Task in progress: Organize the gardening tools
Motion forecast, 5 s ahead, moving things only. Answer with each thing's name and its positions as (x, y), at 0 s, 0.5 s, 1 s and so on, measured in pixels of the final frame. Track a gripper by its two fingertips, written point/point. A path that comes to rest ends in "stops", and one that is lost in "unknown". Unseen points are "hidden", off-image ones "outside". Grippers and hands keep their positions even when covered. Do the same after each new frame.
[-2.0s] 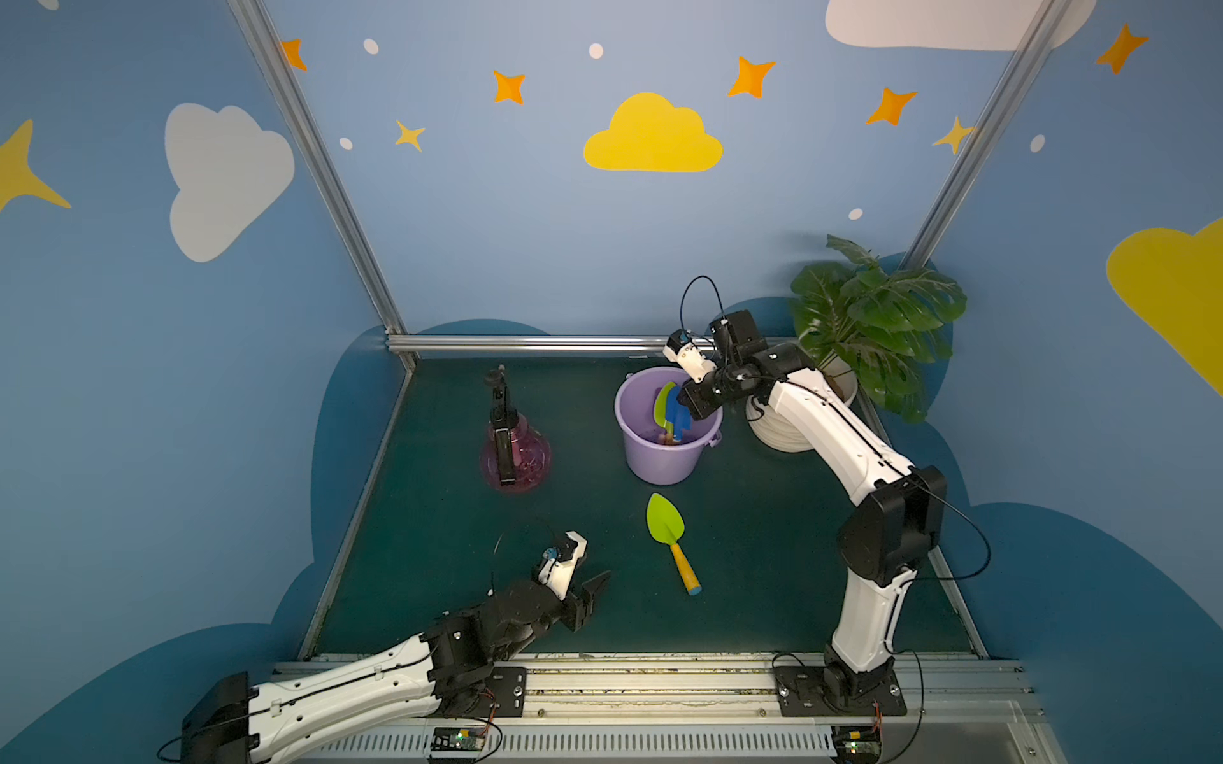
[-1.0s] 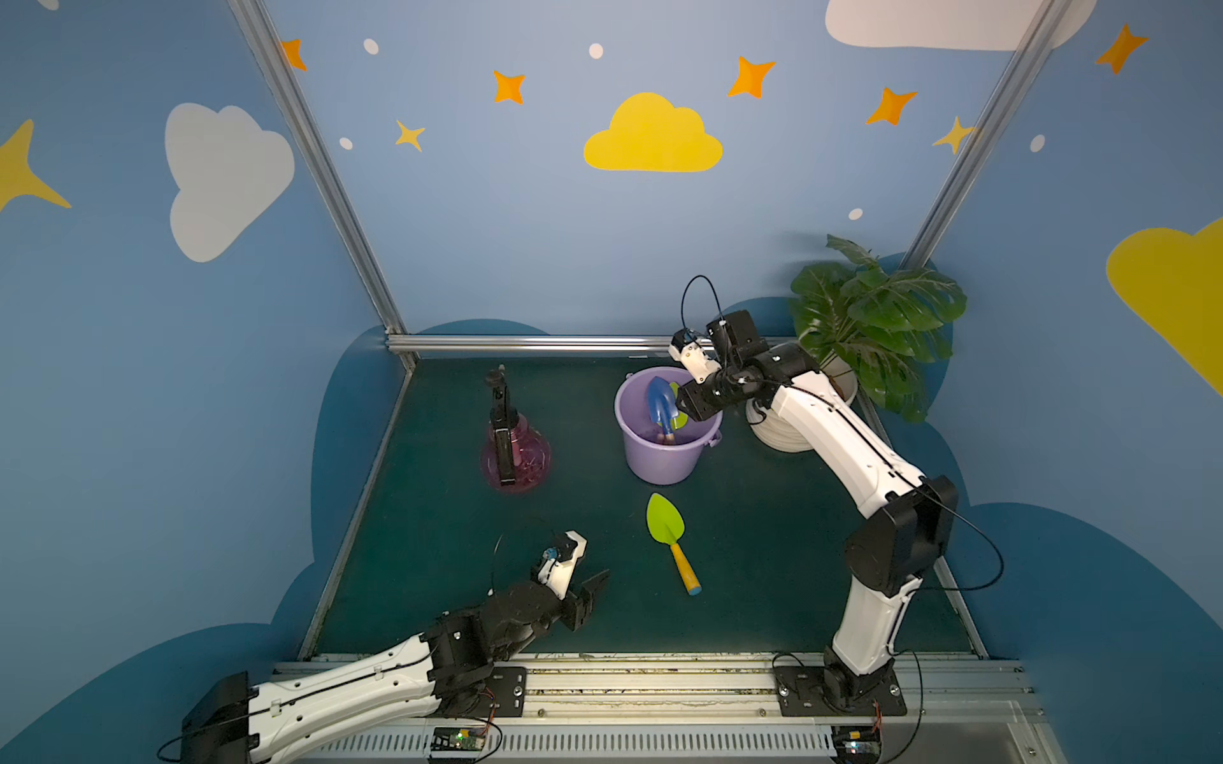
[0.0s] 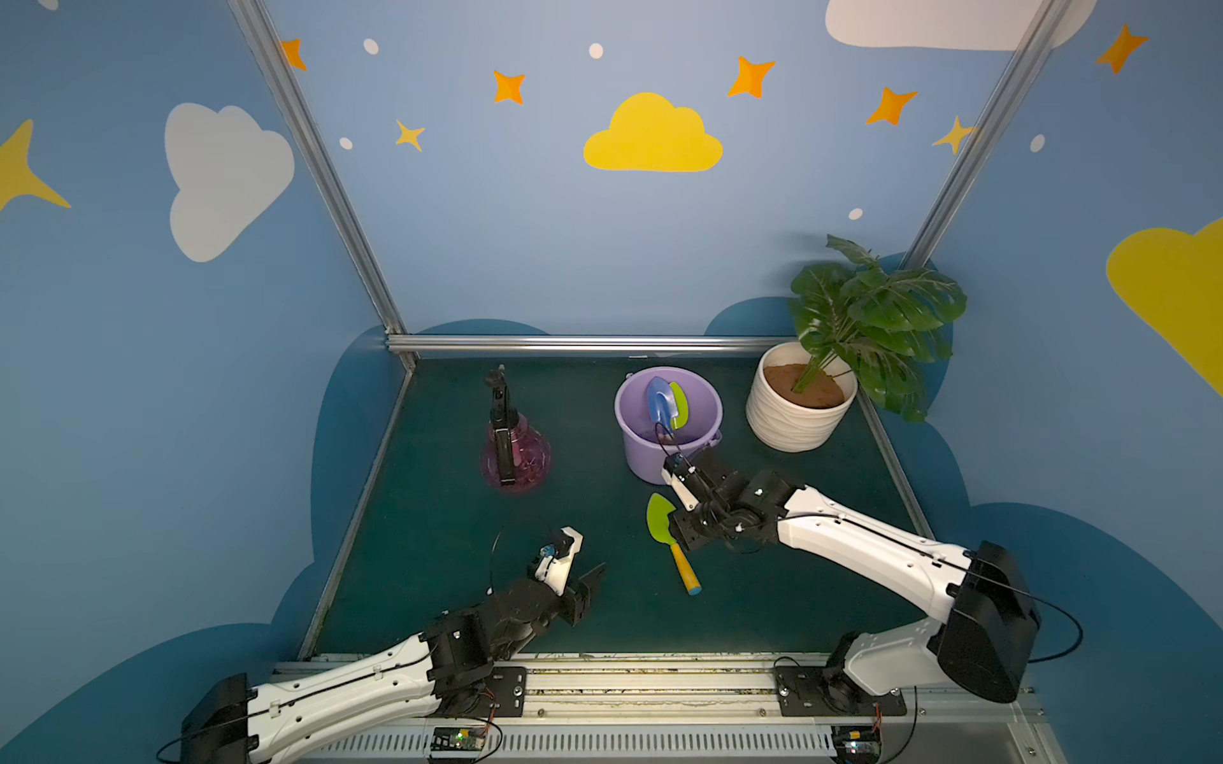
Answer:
green trowel with yellow handle: (671, 539) (669, 540) (664, 542) (665, 541) (667, 541) (655, 546) (645, 557) (640, 563) (638, 561) (644, 537) (658, 479)
left gripper: (606, 563)/(598, 583) (604, 562)/(598, 581) (604, 562)/(597, 581) (604, 551)/(597, 571) (608, 538)/(603, 563) (615, 533)/(613, 562) (622, 529)/(619, 556) (622, 530)/(618, 552) (619, 529)/(616, 543) (625, 507)/(622, 515) (644, 446)/(640, 454)
right gripper: (671, 518)/(680, 544) (661, 545)/(675, 572) (656, 560)/(671, 586) (666, 567)/(679, 591) (675, 574)/(685, 595) (671, 582)/(679, 599) (667, 591)/(675, 605) (664, 596)/(672, 609) (664, 598)/(672, 611) (671, 583)/(681, 601) (690, 553)/(703, 578)

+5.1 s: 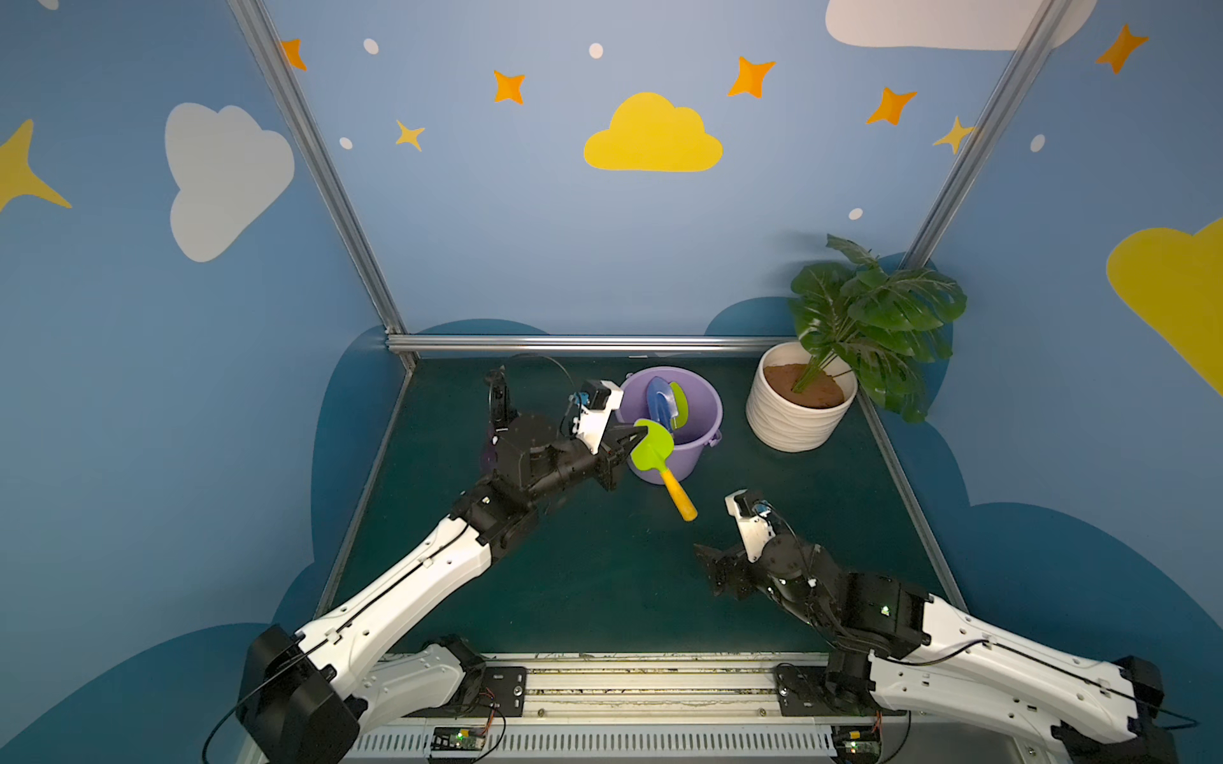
green trowel with yellow handle: (661, 464) (668, 420) (674, 385) (680, 403) stops
left gripper: (648, 430)/(644, 437) (660, 384)/(656, 391) (671, 348)/(667, 356) (681, 377)/(677, 384) (679, 384)/(685, 398) (665, 416)/(672, 430) (631, 467)/(634, 482) (591, 504)/(587, 523) (557, 503)/(554, 528) (540, 500)/(538, 522) (541, 501)/(538, 522)
right gripper: (696, 546)/(709, 573) (697, 550)/(710, 577) (698, 554)/(712, 581) (702, 550)/(714, 578) (716, 535)/(724, 565) (751, 504)/(752, 534) (784, 483)/(778, 512) (787, 473)/(782, 502) (786, 466)/(782, 495) stops

